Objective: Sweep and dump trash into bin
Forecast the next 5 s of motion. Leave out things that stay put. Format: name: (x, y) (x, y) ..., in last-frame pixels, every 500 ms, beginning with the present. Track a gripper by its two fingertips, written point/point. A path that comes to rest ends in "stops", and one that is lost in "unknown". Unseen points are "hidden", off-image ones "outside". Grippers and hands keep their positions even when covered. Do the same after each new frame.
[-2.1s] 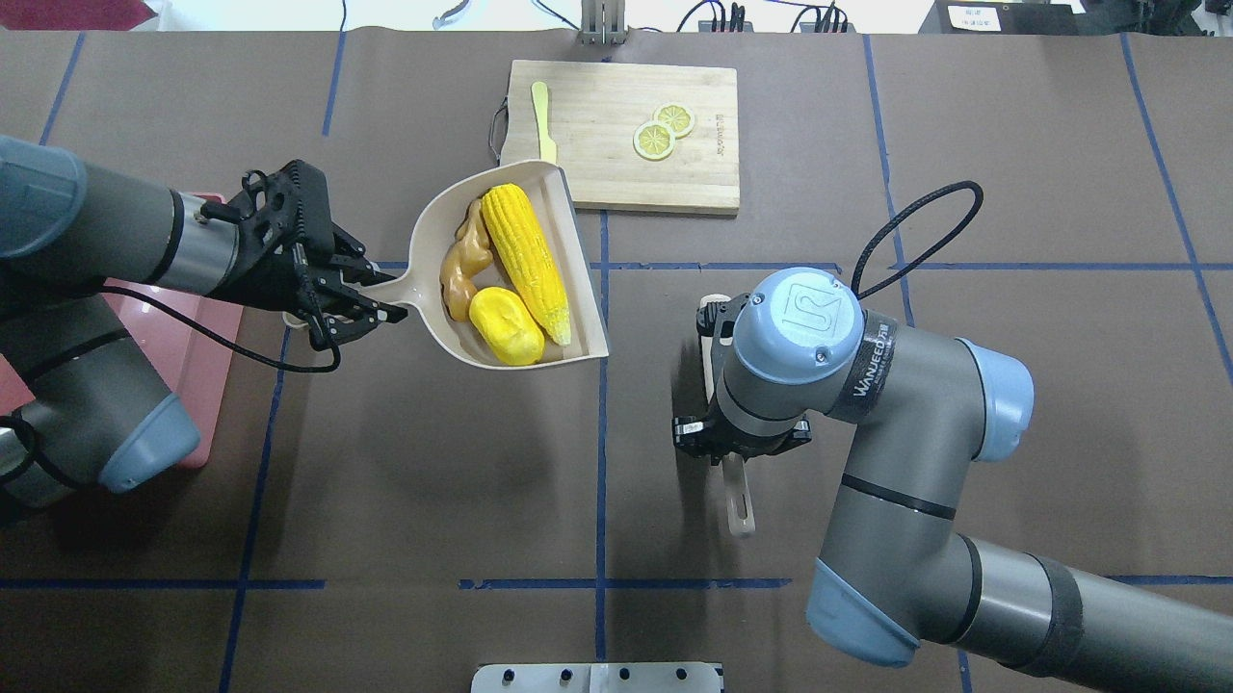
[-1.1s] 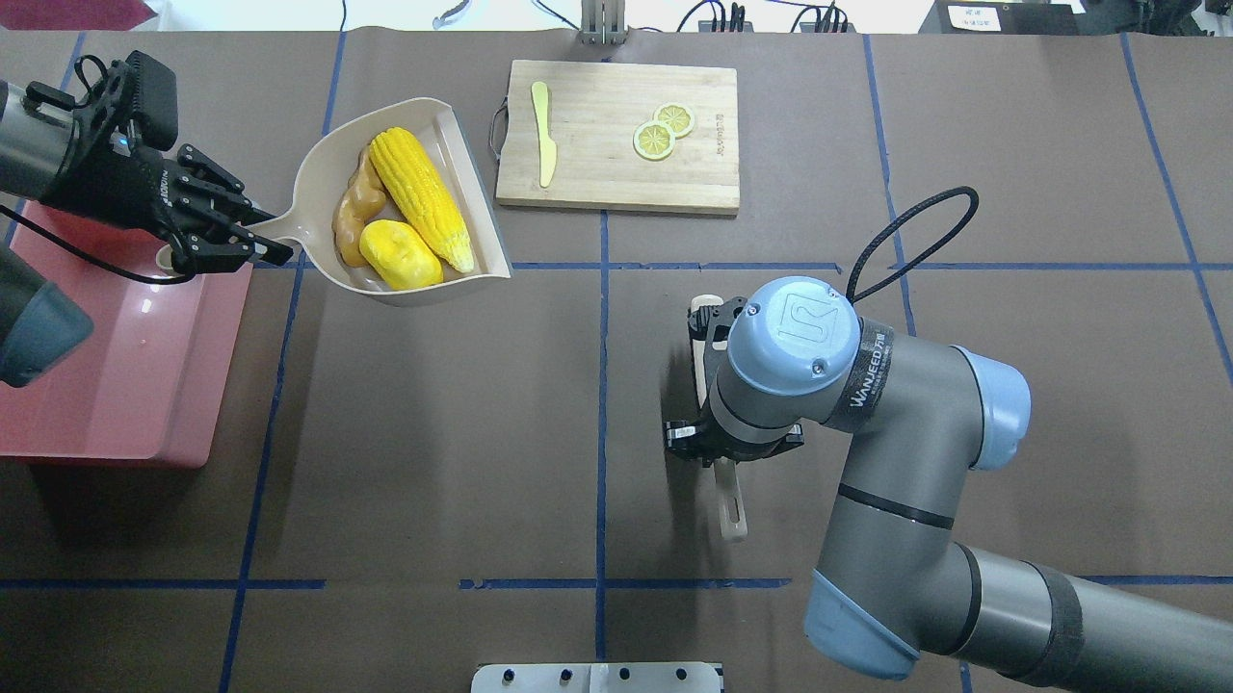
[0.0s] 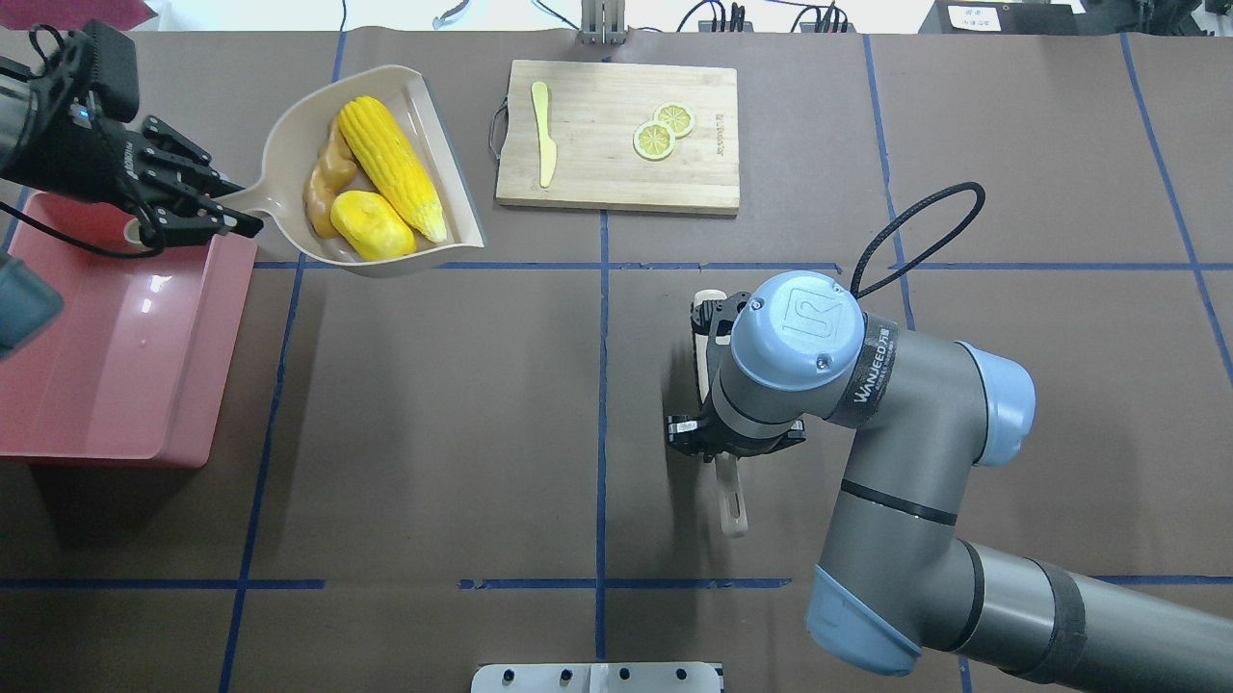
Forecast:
beige dustpan: (343, 177) (240, 157) (137, 137) (72, 126) (48, 126) (31, 133) (15, 140) (11, 151) (17, 165) (7, 169) (6, 162)
yellow corn cob: (393, 167) (293, 154) (193, 141) (128, 134) (100, 134) (82, 142) (63, 151) (57, 163) (59, 179) (157, 240) (202, 290)
lumpy yellow potato: (372, 225) (268, 208) (164, 191) (97, 181) (67, 180) (48, 187) (29, 194) (19, 206) (15, 222) (27, 247) (158, 273)
brown ginger root: (329, 179) (229, 160) (129, 141) (64, 130) (35, 127) (20, 126) (6, 125) (2, 131) (6, 141) (18, 174) (100, 331)
robot's left gripper: (261, 208)/(264, 231) (161, 165)/(165, 188) (52, 152)/(53, 175) (1, 145)/(0, 169) outside outside outside outside outside outside outside

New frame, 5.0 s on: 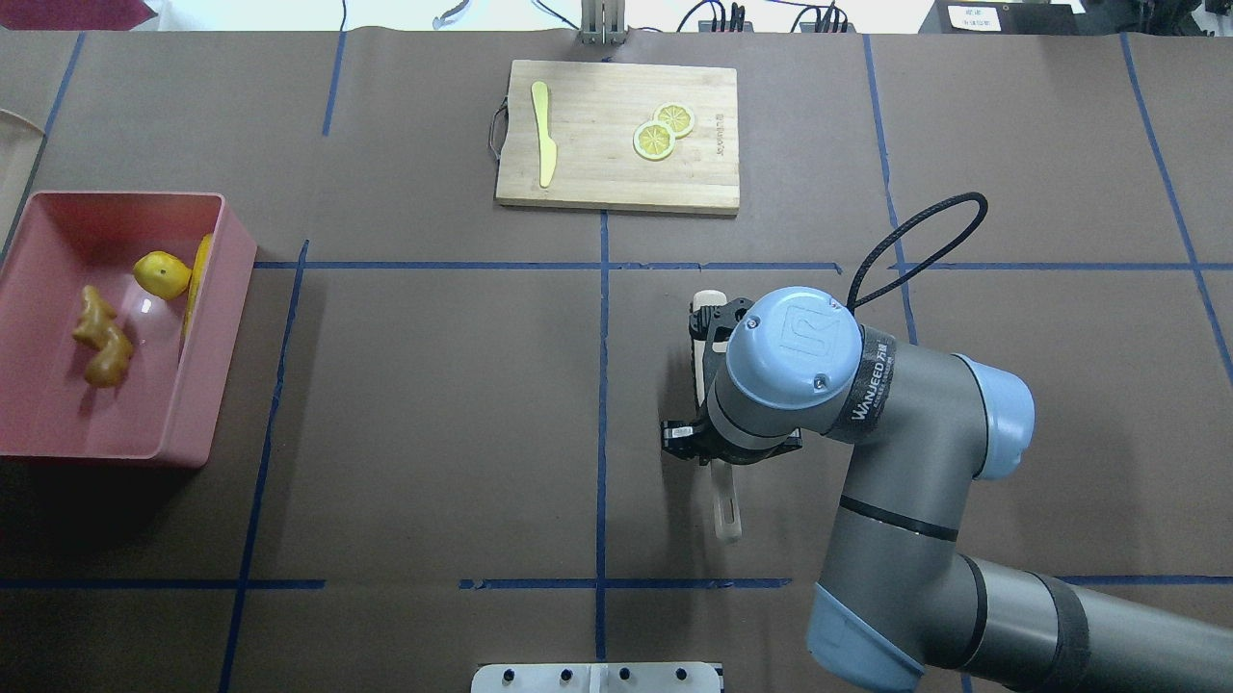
beige dustpan: (6, 162) (7, 176) (27, 158) (60, 107) (205, 169) (357, 276) (437, 362) (490, 412) (504, 416) stops
lumpy yellow potato: (162, 273) (157, 313) (157, 317) (156, 319) (156, 320) (156, 320) hidden hidden hidden (156, 320) (156, 320)
beige hand brush with black bristles: (715, 402) (715, 402) (714, 402) (713, 402) (713, 400) (713, 400) (714, 400) (715, 400) (715, 400) (718, 399) (745, 376)
robot's left gripper: outside outside outside outside (119, 190)/(119, 215) (287, 293)/(284, 319) (392, 382)/(388, 407) (438, 404)/(434, 429) (446, 387)/(439, 432) (398, 298)/(394, 374) (224, 209)/(236, 285)
robot's right gripper: (703, 463)/(725, 463) (703, 463)/(725, 463) (702, 463)/(724, 463) (701, 462)/(723, 462) (701, 462)/(723, 462) (701, 462)/(723, 462) (702, 462)/(725, 462) (703, 462)/(725, 462) (703, 462)/(724, 462) (706, 461)/(728, 461) (734, 434)/(756, 435)

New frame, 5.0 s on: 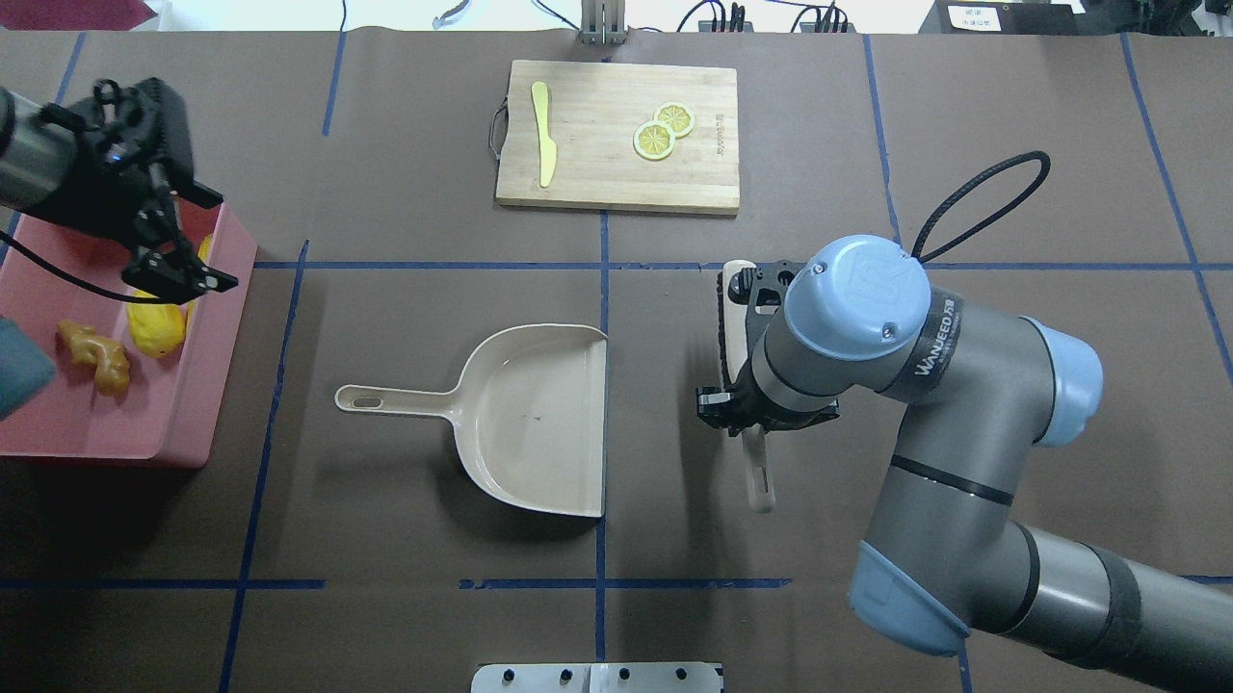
beige hand brush with black bristles: (746, 375) (818, 336) (912, 294) (1034, 296) (1128, 347) (1154, 375) (1144, 392) (1134, 394) stops
robot's left gripper: (219, 208)/(232, 283) outside/(21, 226) outside outside outside stops
robot's right gripper: (735, 434)/(757, 434) (809, 398)/(831, 397) (907, 360)/(929, 357) (1051, 357)/(1072, 353) (1128, 410)/(1148, 408) (1147, 436)/(1166, 437) (1137, 457)/(1157, 456) (1126, 434)/(1183, 432) outside outside outside

